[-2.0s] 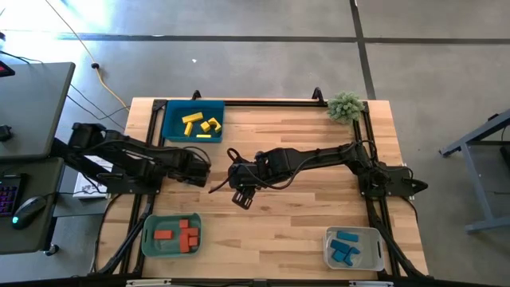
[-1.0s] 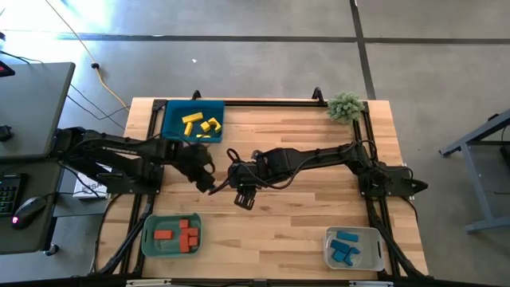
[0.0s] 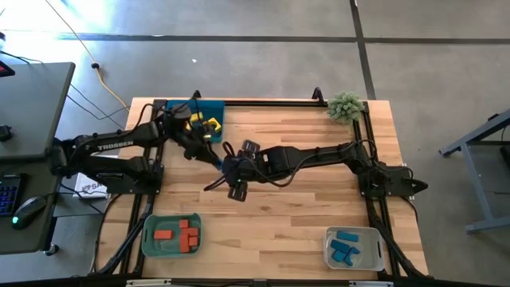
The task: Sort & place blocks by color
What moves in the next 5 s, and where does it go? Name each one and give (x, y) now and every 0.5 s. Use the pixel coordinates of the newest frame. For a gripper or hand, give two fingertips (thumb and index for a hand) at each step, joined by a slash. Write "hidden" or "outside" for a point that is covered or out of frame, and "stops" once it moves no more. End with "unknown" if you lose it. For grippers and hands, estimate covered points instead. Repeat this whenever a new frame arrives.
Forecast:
robot's left gripper: (221, 164)/(220, 165) (220, 152)/(219, 152) (221, 150)/(219, 150) (222, 149)/(220, 149) (224, 145)/(220, 147) (224, 145)/(220, 148) (224, 145)/(220, 148) (226, 141)/(222, 144) (227, 140)/(224, 142) (232, 134)/(231, 137) (234, 141)/(234, 144)
robot's right gripper: (229, 178)/(233, 164) (220, 162)/(226, 149) (215, 155)/(221, 144) (217, 154)/(220, 147) (224, 161)/(227, 155) (251, 181)/(254, 176) (271, 200)/(273, 194) (300, 227)/(301, 220) (333, 240)/(335, 234) (351, 255)/(354, 248) (352, 257)/(355, 246)

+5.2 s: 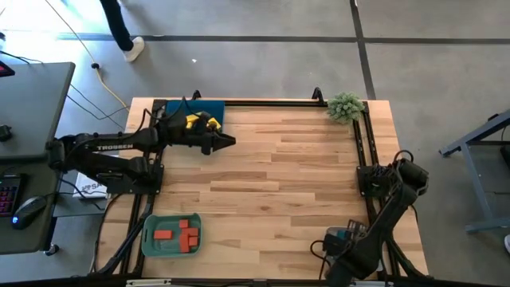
robot's left gripper: (236, 140)/(236, 142) (225, 137)/(225, 141) (198, 135)/(198, 141) (184, 139)/(184, 146) (190, 142)/(190, 149) (200, 147)/(201, 154) (201, 148)/(201, 154) (201, 148)/(201, 154) (201, 148)/(201, 154) (200, 147)/(201, 155) (201, 158)/(200, 166)
robot's right gripper: (349, 255)/(352, 244) (311, 232)/(313, 221) (259, 196)/(260, 185) (233, 148)/(237, 138) (233, 120)/(238, 111) (245, 109)/(251, 101) (263, 108)/(269, 99) (302, 104)/(307, 94) (327, 128)/(328, 118) (329, 152)/(328, 143) (321, 160)/(319, 152)

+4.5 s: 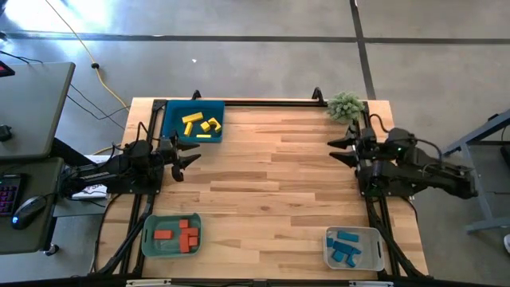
human hand: outside outside outside outside outside outside outside (10, 214)/(22, 215) (11, 215)/(27, 210) (13, 216)/(31, 205) (14, 217)/(33, 203)
robot's left gripper: (200, 147)/(201, 155) (201, 158)/(200, 166) (201, 162)/(199, 170) stops
robot's right gripper: (329, 152)/(328, 143) (321, 160)/(319, 152) (318, 165)/(317, 157) stops

